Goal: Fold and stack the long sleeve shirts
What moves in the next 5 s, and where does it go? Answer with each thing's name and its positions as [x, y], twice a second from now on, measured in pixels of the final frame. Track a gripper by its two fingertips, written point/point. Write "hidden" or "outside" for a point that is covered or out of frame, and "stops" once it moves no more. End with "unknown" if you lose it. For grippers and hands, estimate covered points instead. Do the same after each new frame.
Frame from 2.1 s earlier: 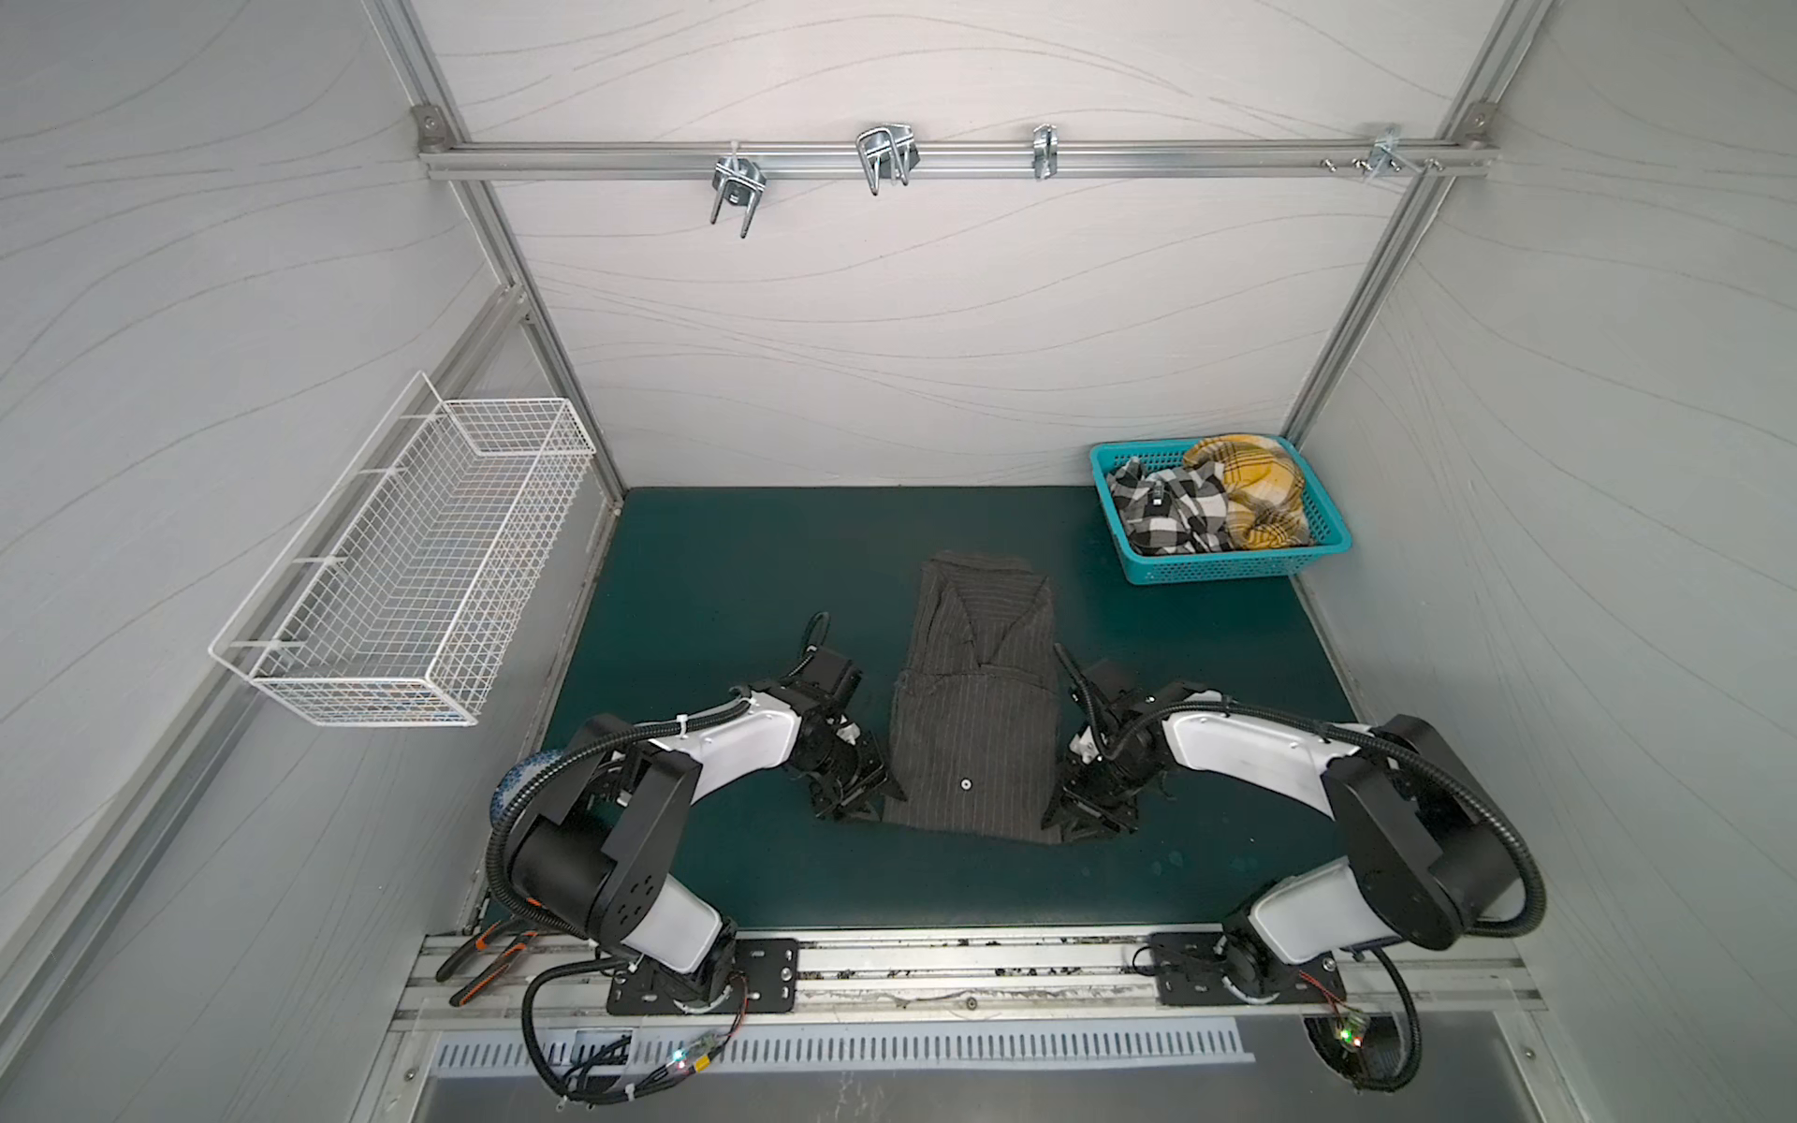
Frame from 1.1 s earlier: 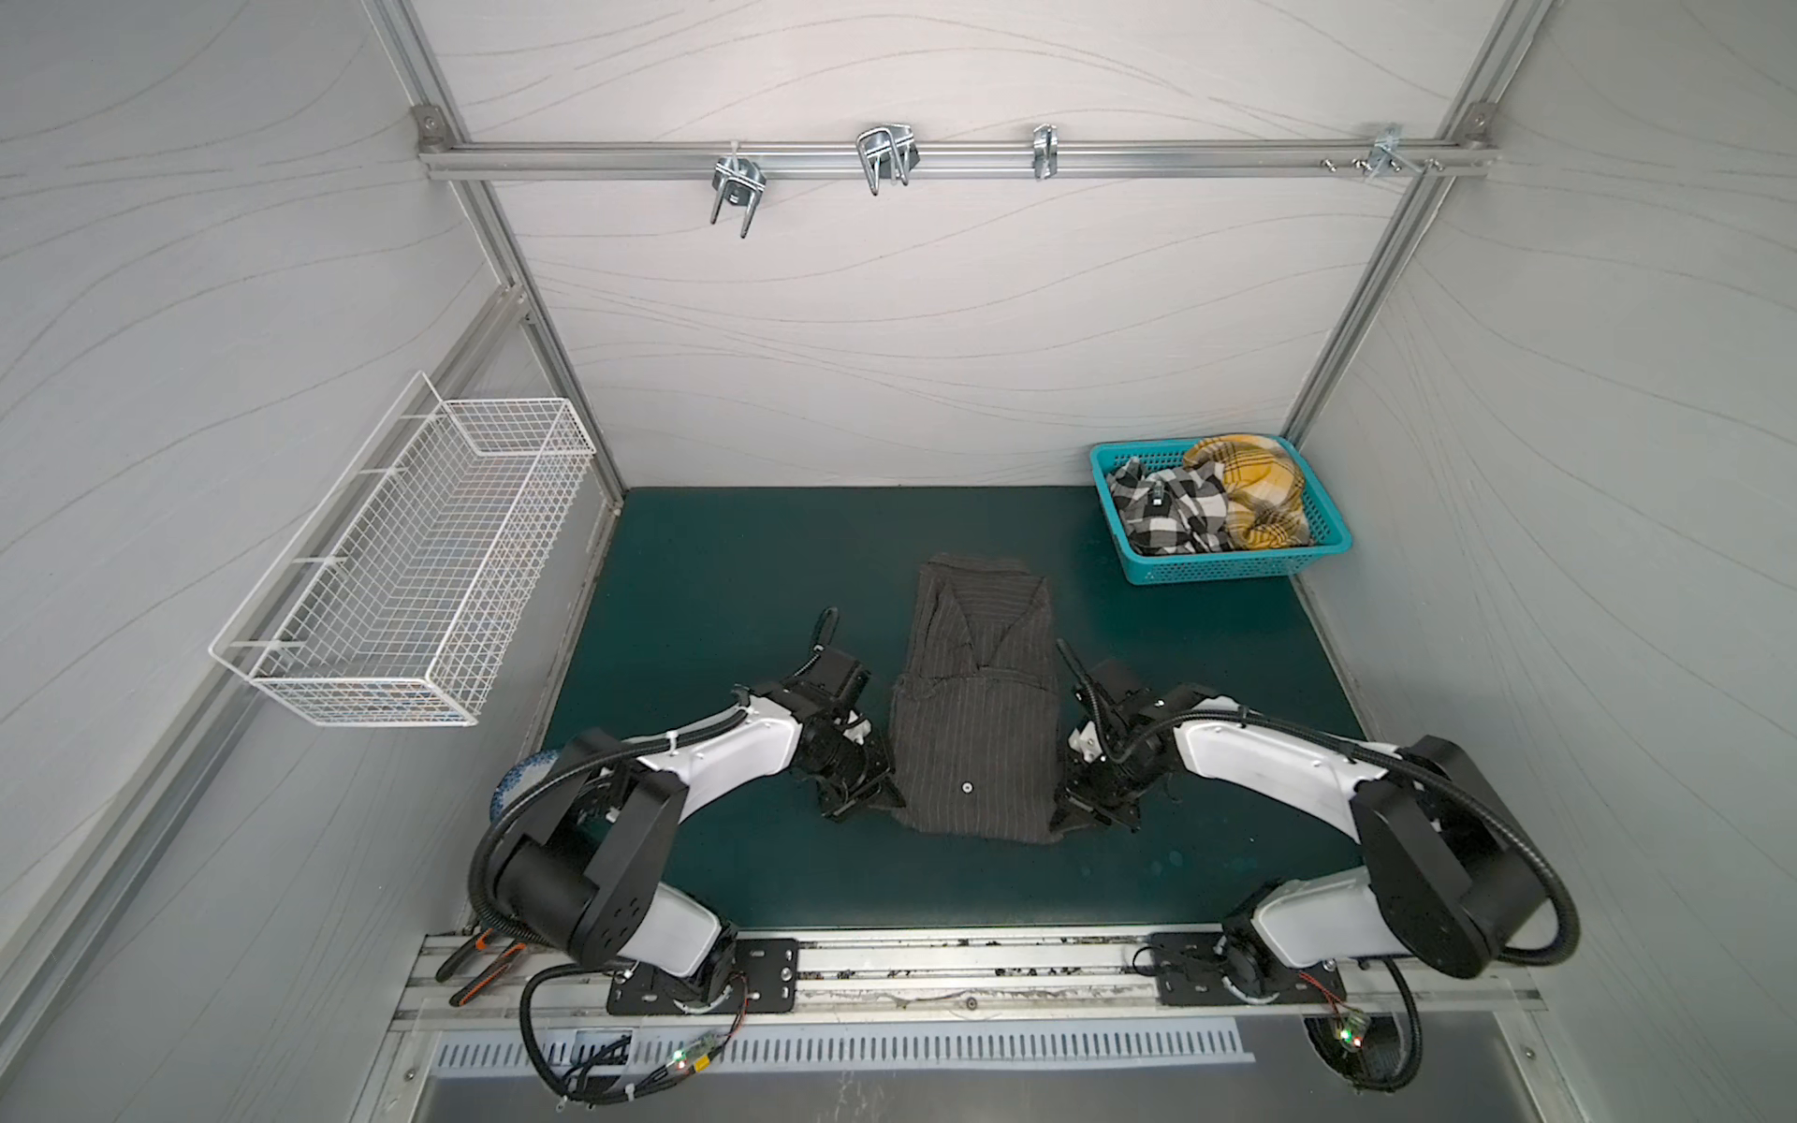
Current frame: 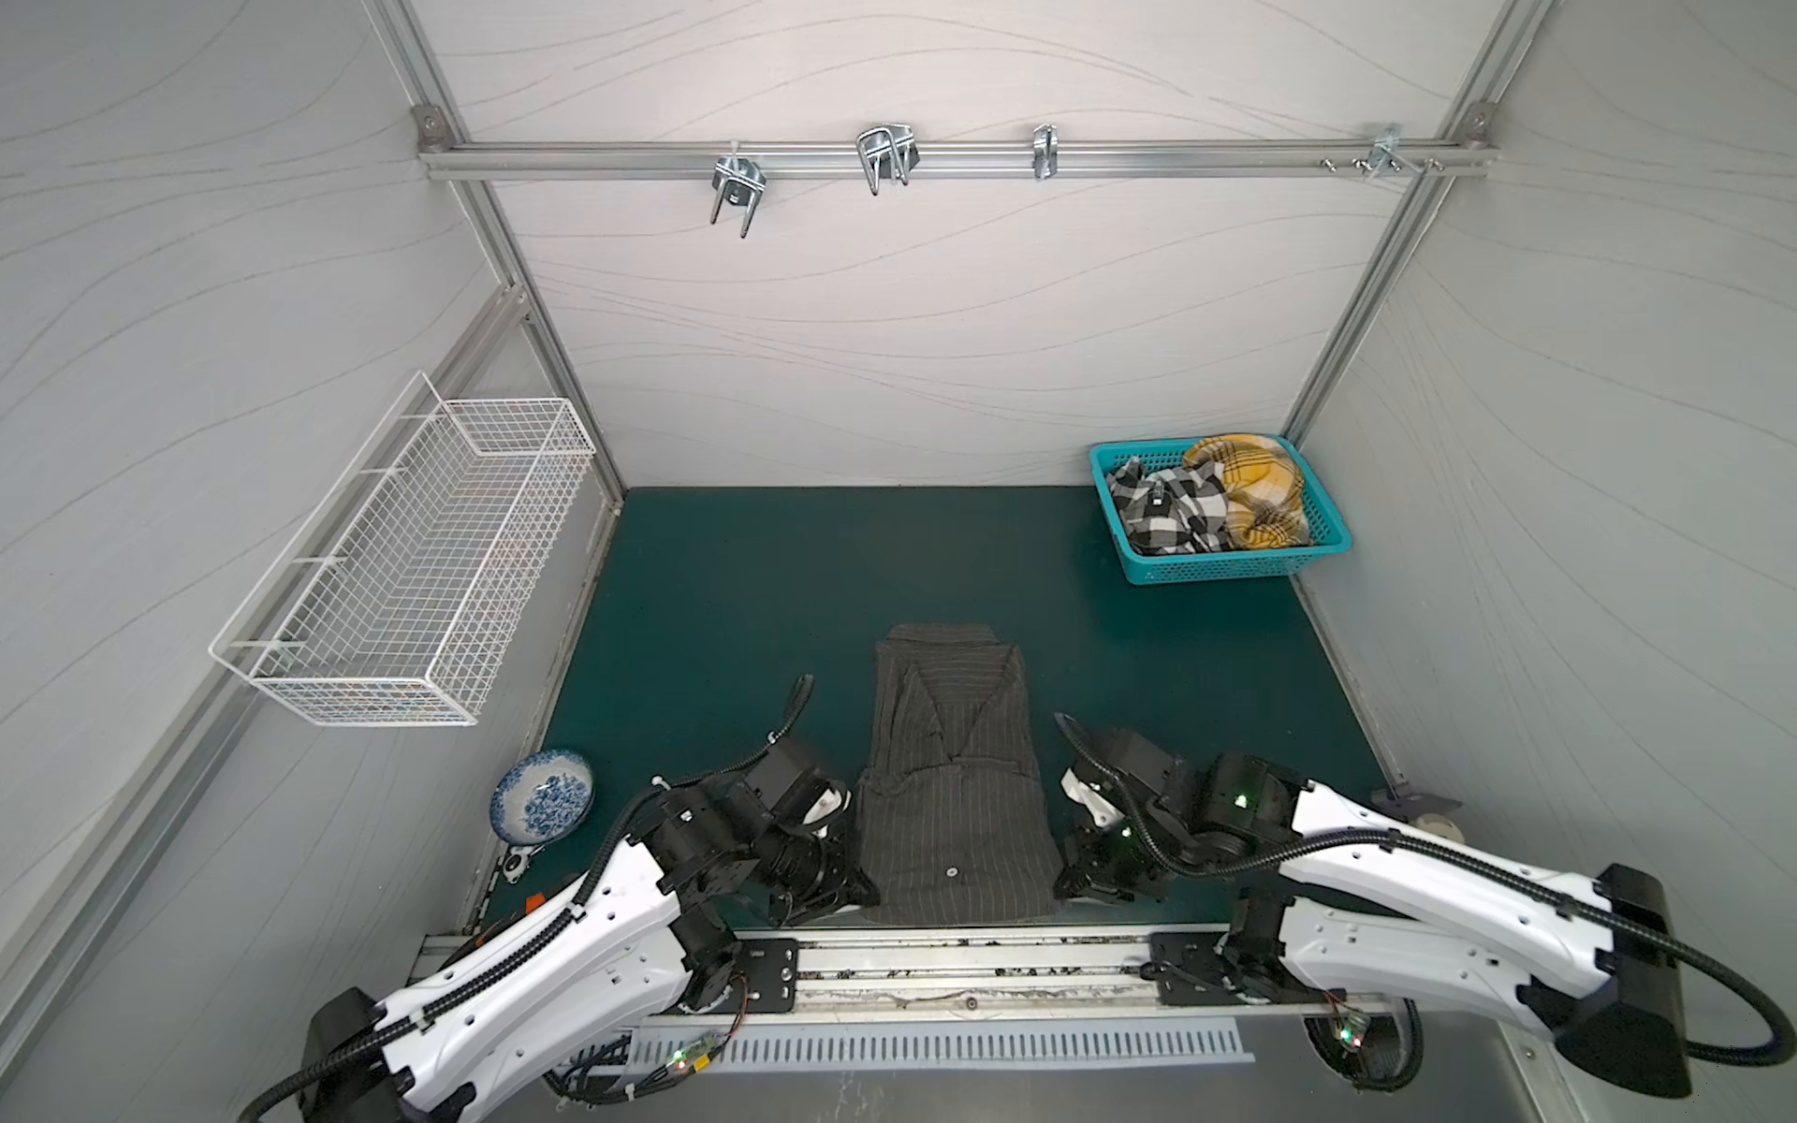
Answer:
dark gray pinstriped shirt: [955, 780] [955, 780] [955, 780] [952, 731] [949, 681] [946, 632] [946, 642] [947, 676] [949, 707] stops
left gripper: [865, 907]/[879, 898] [865, 907]/[879, 898] [865, 907]/[879, 898] [856, 802]/[875, 790] [848, 697]/[871, 681] [840, 592]/[868, 573] [877, 652]/[897, 642] [871, 686]/[892, 674] [863, 704]/[892, 683] [858, 729]/[887, 707] [870, 741]/[893, 724]
right gripper: [1067, 901]/[1053, 893] [1067, 901]/[1053, 893] [1067, 901]/[1053, 893] [1063, 793]/[1045, 782] [1060, 684]/[1038, 672] [1056, 576]/[1030, 561] [1015, 634]/[994, 629] [1015, 697]/[997, 691] [1016, 743]/[995, 737] [1024, 750]/[1004, 745] [1030, 744]/[1011, 738]

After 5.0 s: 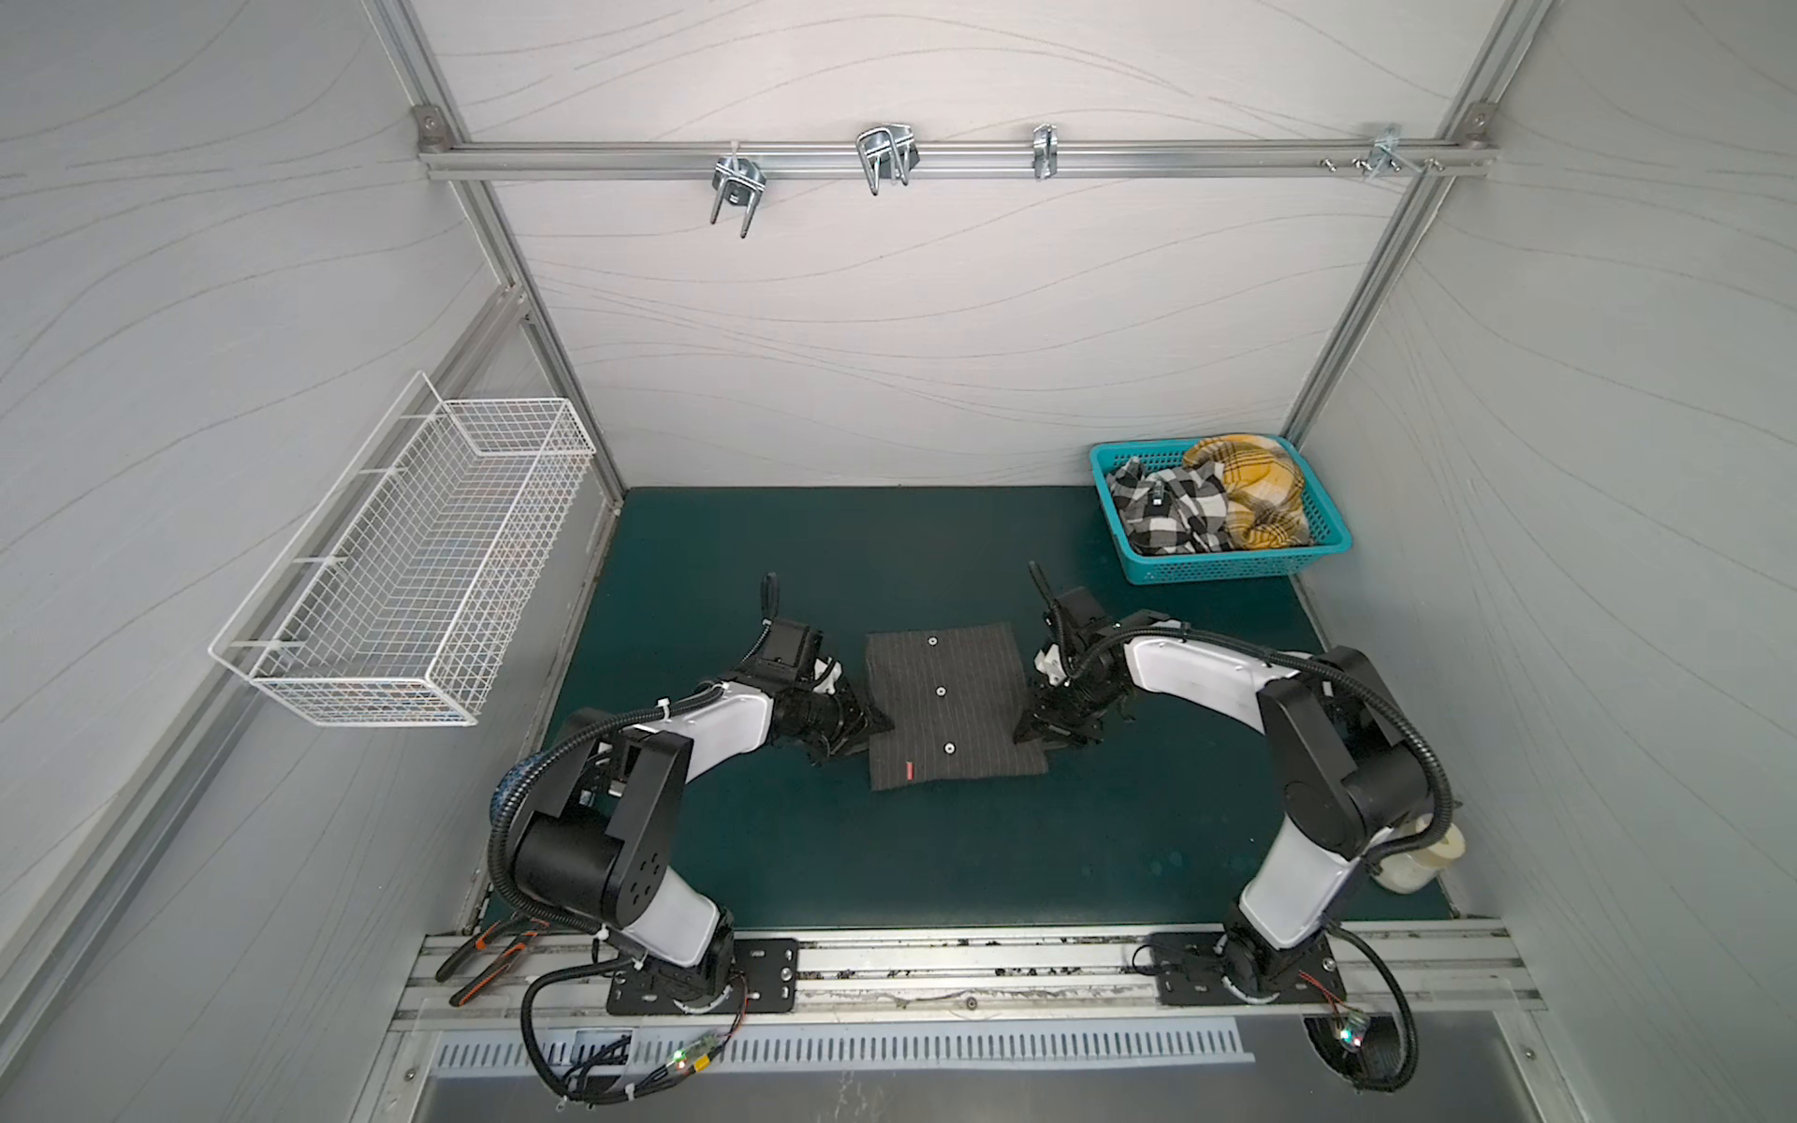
dark gray pinstriped shirt: [952, 707] [955, 705] [958, 705] [960, 705] [958, 707] [956, 709] [956, 718] [964, 746] stops
left gripper: [870, 741]/[893, 724] [882, 736]/[901, 724] [880, 733]/[901, 723] [875, 733]/[897, 722] [871, 738]/[891, 729] [875, 716]/[895, 707] [881, 697]/[901, 688] [890, 695]/[911, 687] [888, 675]/[905, 669] [901, 668]/[924, 657] [882, 692]/[909, 681]
right gripper: [1030, 744]/[1011, 738] [1025, 752]/[1005, 747] [1026, 742]/[1007, 736] [1031, 735]/[1014, 730] [1031, 750]/[1014, 745] [1030, 728]/[1012, 723] [1034, 707]/[1014, 702] [1044, 702]/[1024, 697] [1026, 676]/[1008, 671] [1047, 677]/[1028, 671] [1006, 744]/[981, 742]

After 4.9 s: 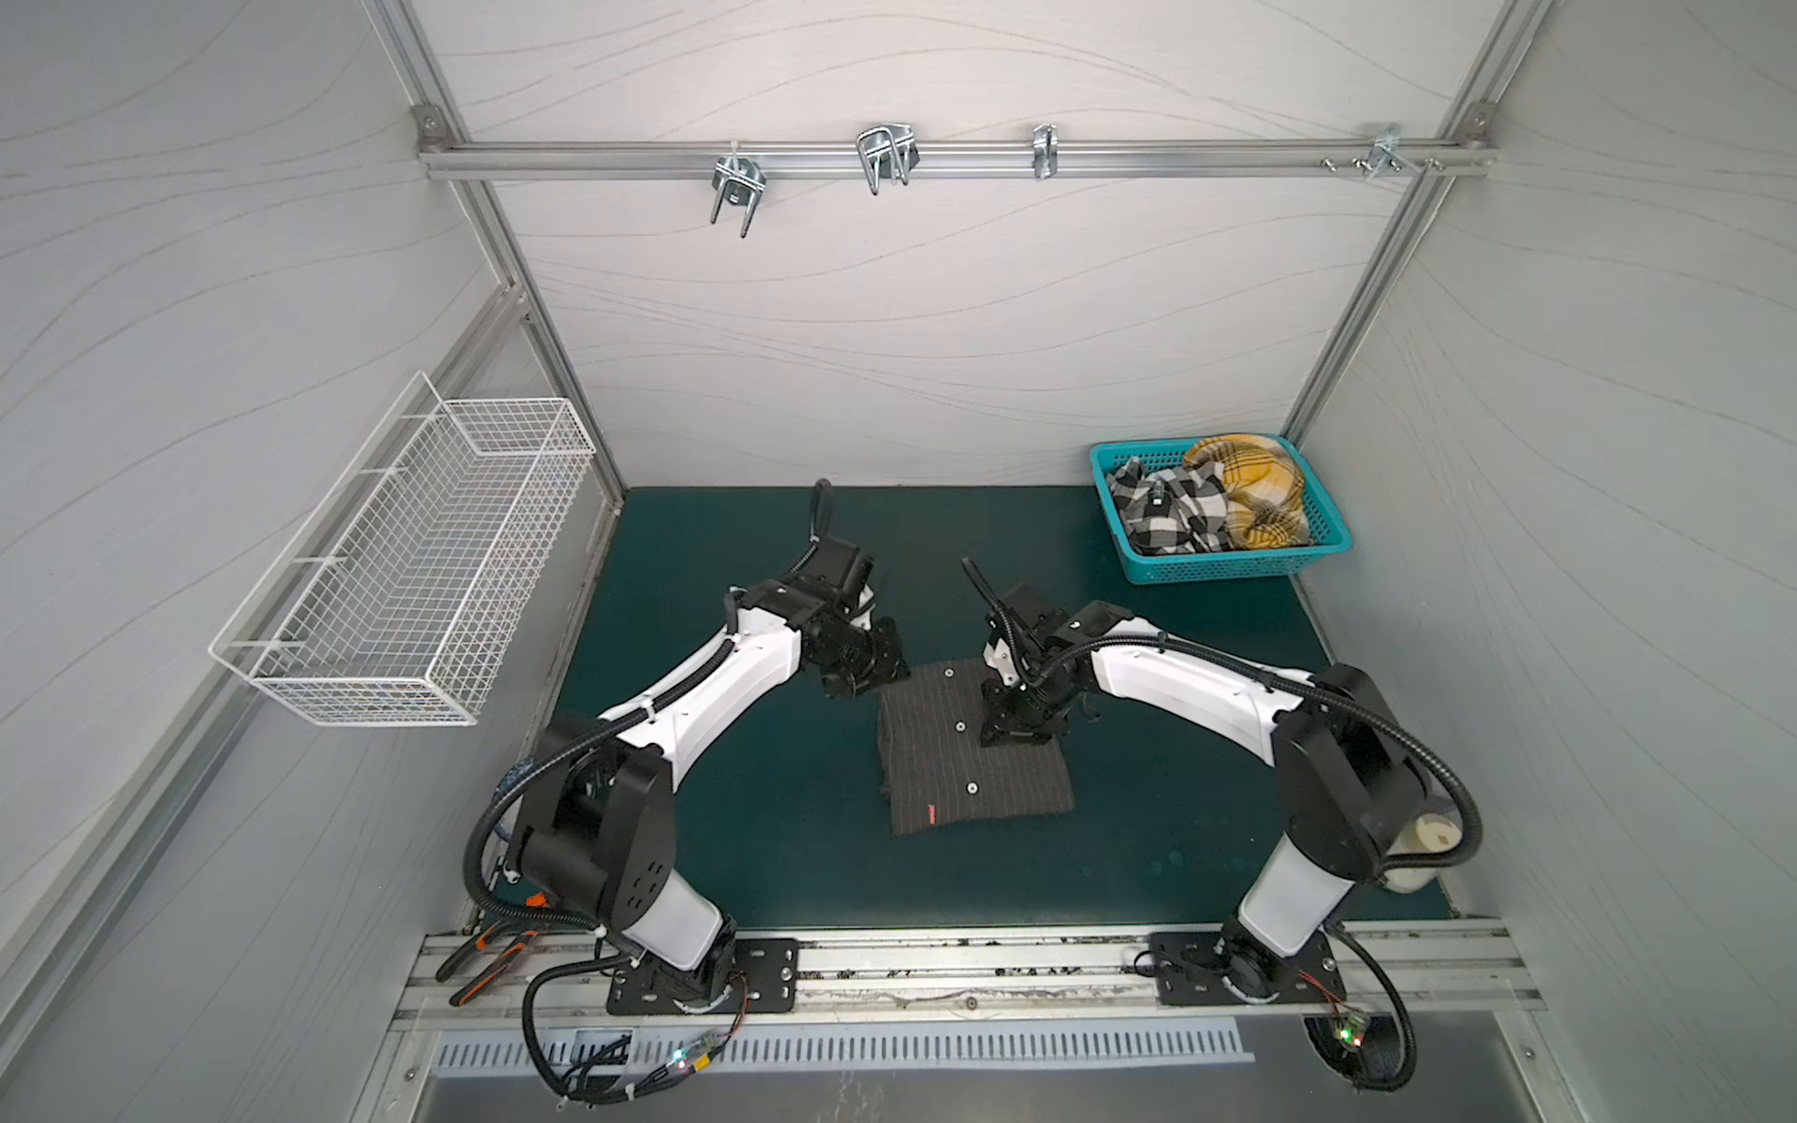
left gripper: [882, 685]/[910, 674] [882, 736]/[904, 727] [873, 705]/[898, 693] [881, 759]/[903, 751] [879, 754]/[904, 746] [891, 721]/[914, 715] [893, 713]/[915, 708] [893, 689]/[913, 681] [890, 674]/[915, 660] [812, 713]/[837, 688] [820, 752]/[848, 727]
right gripper: [1005, 741]/[980, 738] [1014, 764]/[991, 764] [1002, 744]/[980, 741] [983, 764]/[960, 766] [1012, 725]/[987, 721] [1046, 724]/[1025, 720] [1050, 724]/[1030, 722] [1050, 695]/[1030, 692] [1059, 679]/[1036, 674] [1118, 722]/[1092, 705] [1118, 750]/[1092, 736]

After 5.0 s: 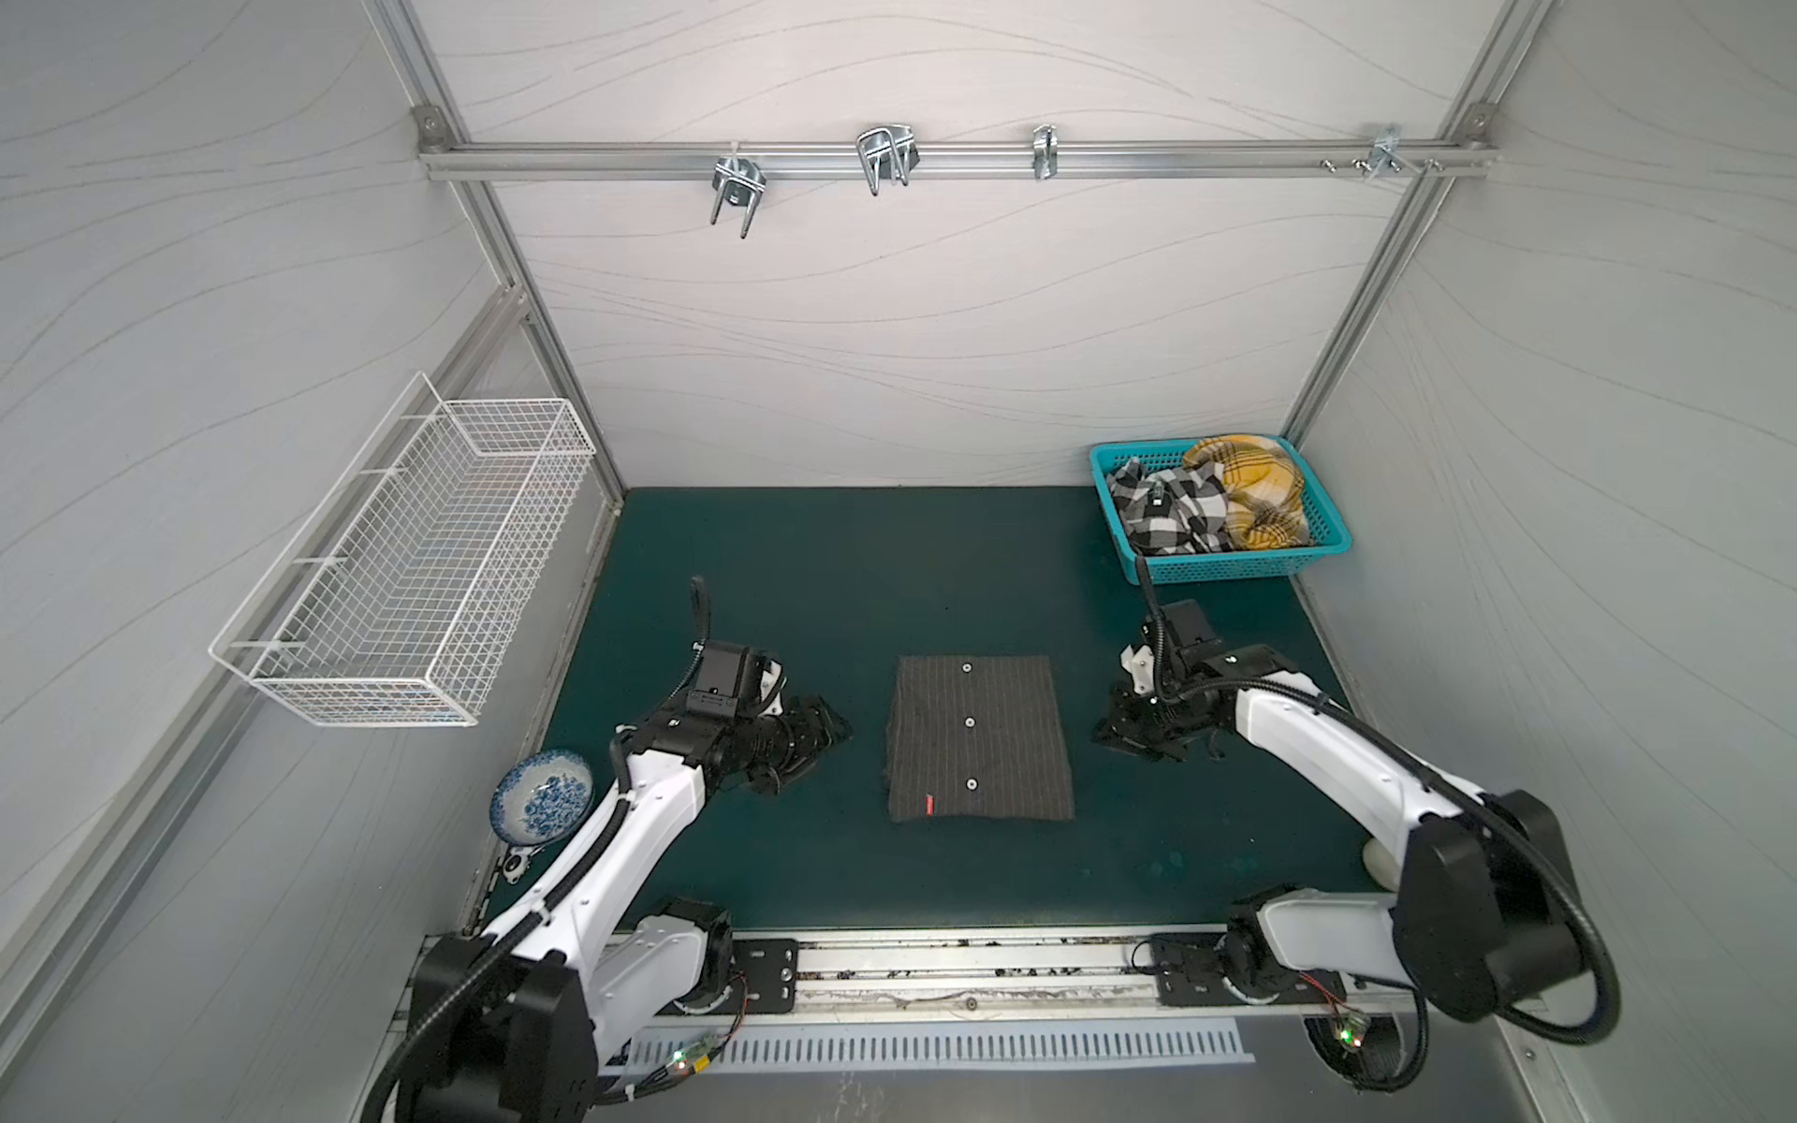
left gripper: [820, 752]/[848, 727] [831, 771]/[864, 743] [847, 762]/[879, 734] [865, 750]/[899, 720] [883, 739]/[918, 711] [889, 734]/[925, 703] [891, 733]/[930, 700] [893, 733]/[937, 697] [901, 732]/[938, 706] [910, 730]/[938, 715] [915, 732]/[935, 723]
right gripper: [1118, 750]/[1092, 736] [1100, 769]/[1075, 750] [1095, 767]/[1072, 748] [1090, 748]/[1065, 732] [1068, 741]/[1047, 728] [1067, 751]/[1047, 740] [1065, 752]/[1046, 740] [1062, 750]/[1042, 738] [1064, 752]/[1043, 740] [1066, 754]/[1044, 741] [1081, 760]/[1061, 744]

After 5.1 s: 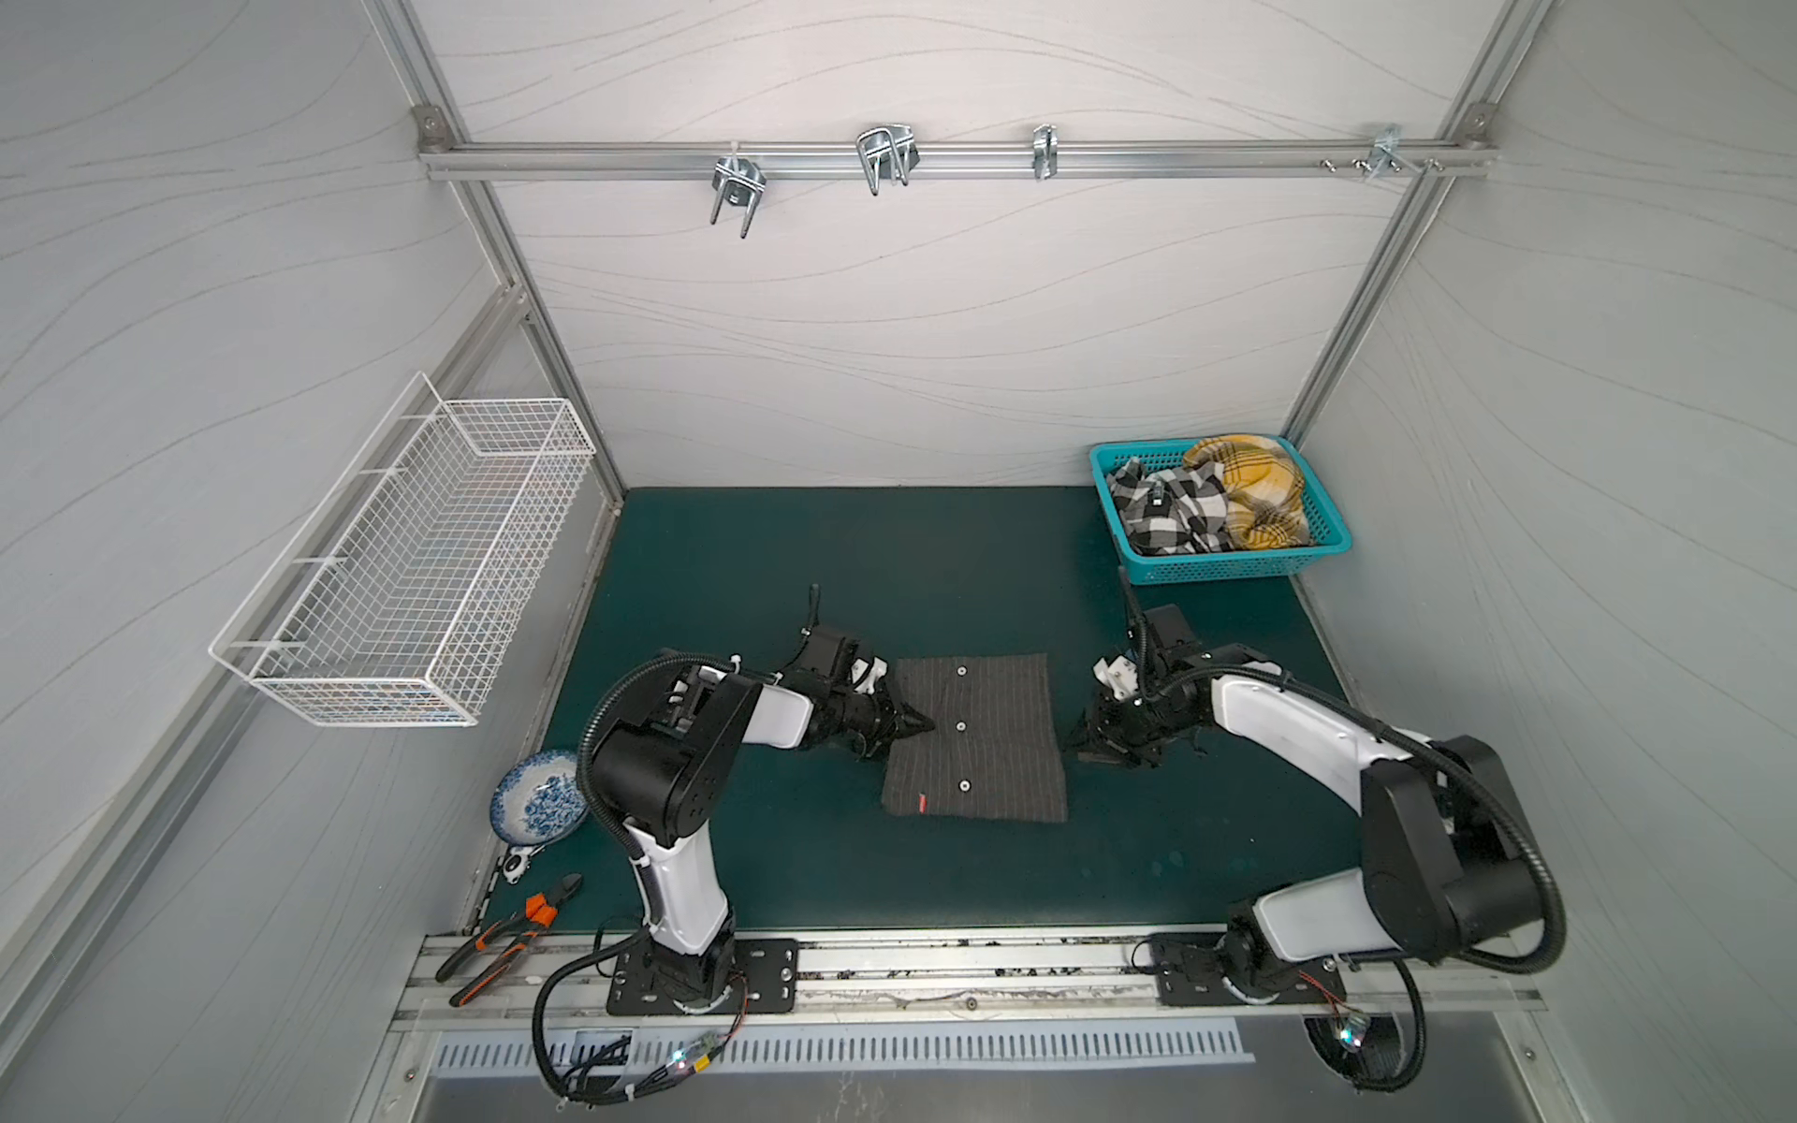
dark gray pinstriped shirt: [971, 738] [966, 744] [957, 750] [900, 729] [843, 709] stops
left gripper: [915, 733]/[935, 724] [910, 738]/[929, 730] [901, 741]/[921, 733] [965, 721]/[987, 711] [1029, 700]/[1054, 689] [840, 690]/[863, 678] [796, 719]/[834, 704] [788, 718]/[826, 699] [757, 707]/[787, 686] [754, 739]/[778, 723] [764, 740]/[787, 728]
right gripper: [1084, 761]/[1064, 744] [1089, 761]/[1073, 747] [1089, 761]/[1073, 747] [1102, 767]/[1084, 749] [1115, 774]/[1096, 752] [1073, 764]/[1048, 748] [965, 725]/[944, 715] [931, 720]/[912, 716] [922, 728]/[902, 722] [909, 731]/[890, 725] [906, 736]/[886, 732]

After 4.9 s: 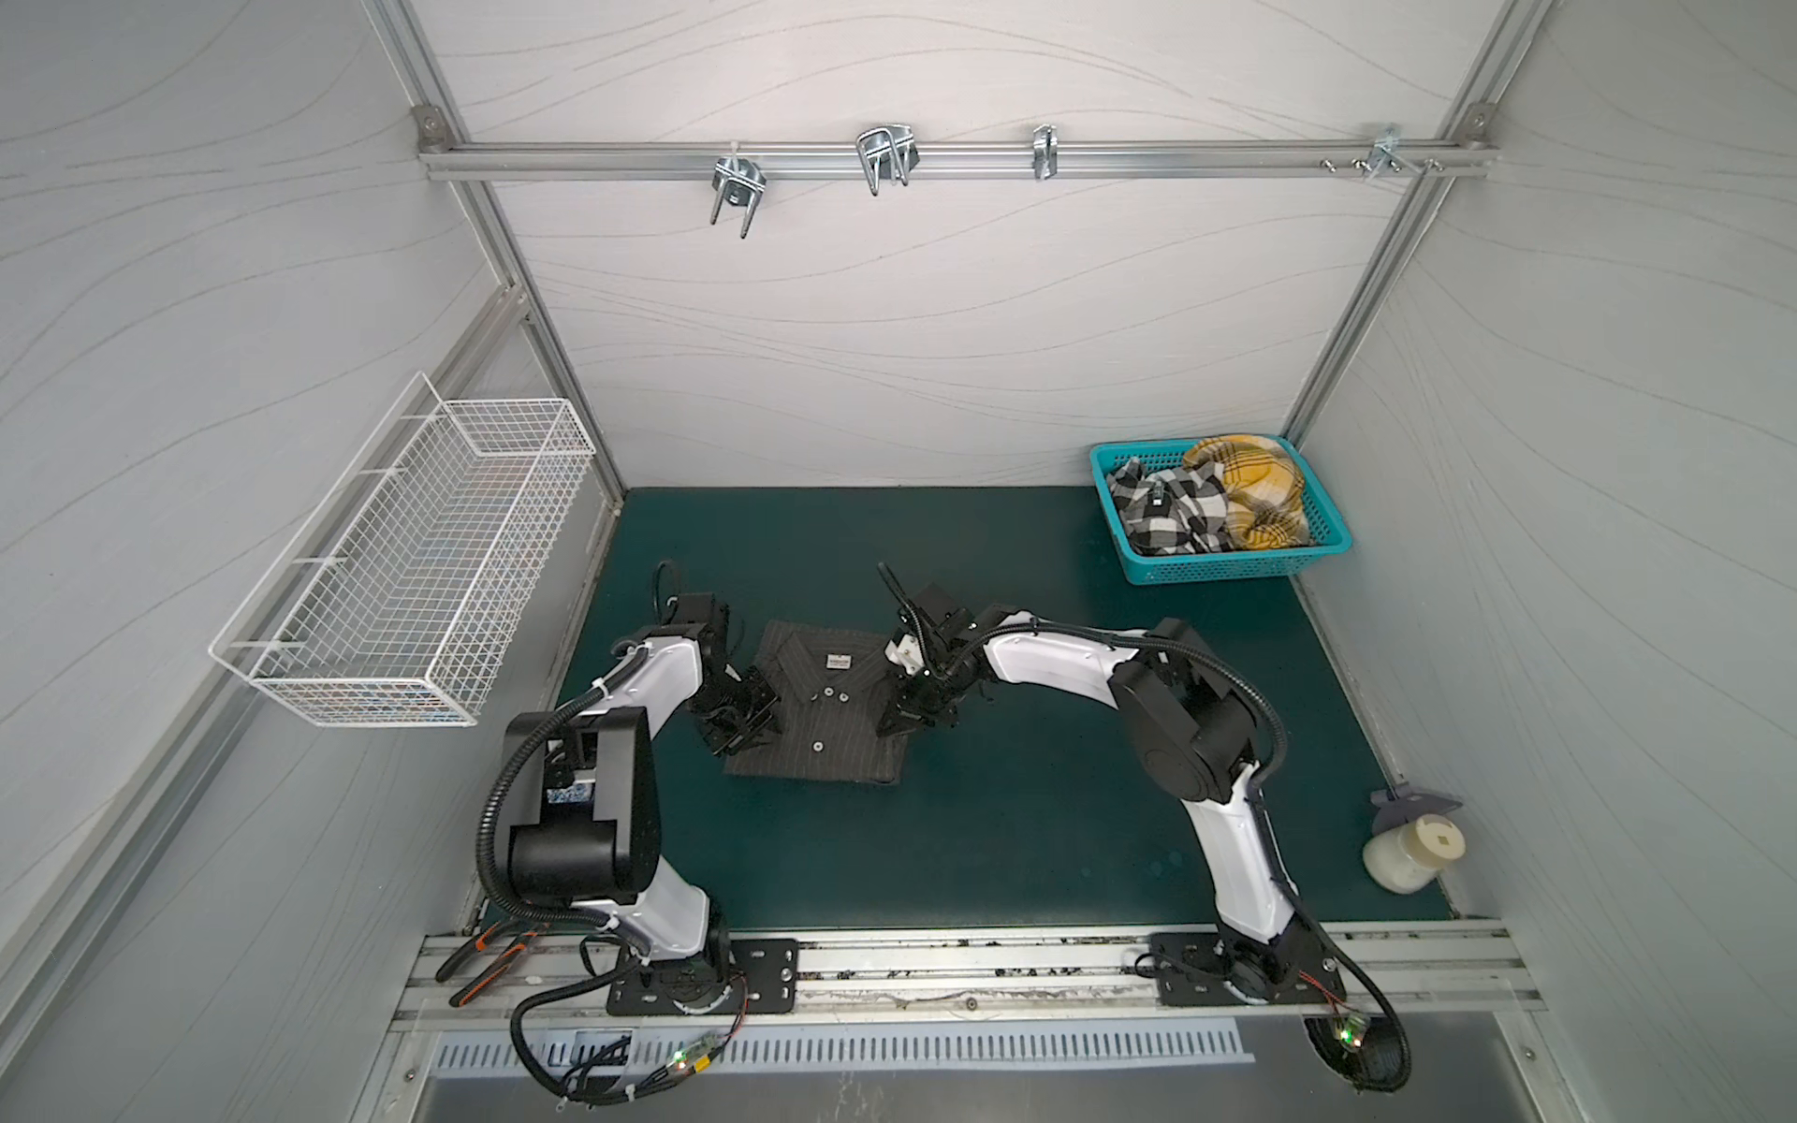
dark gray pinstriped shirt: [823, 705] [869, 717] [893, 722] stops
left gripper: [758, 741]/[781, 730] [788, 735]/[811, 722] [803, 733]/[826, 719] [809, 738]/[828, 727] [812, 744]/[831, 733] [795, 725]/[825, 706] [785, 754]/[813, 738] [794, 757]/[818, 743] [800, 747]/[824, 732] [808, 730]/[835, 715] [814, 738]/[837, 727]
right gripper: [896, 733]/[876, 730] [946, 747]/[926, 740] [983, 710]/[957, 693] [971, 713]/[952, 707] [997, 713]/[977, 710] [976, 741]/[954, 733] [968, 752]/[949, 746] [960, 756]/[941, 751] [971, 748]/[951, 743] [984, 743]/[964, 738] [988, 758]/[969, 752]

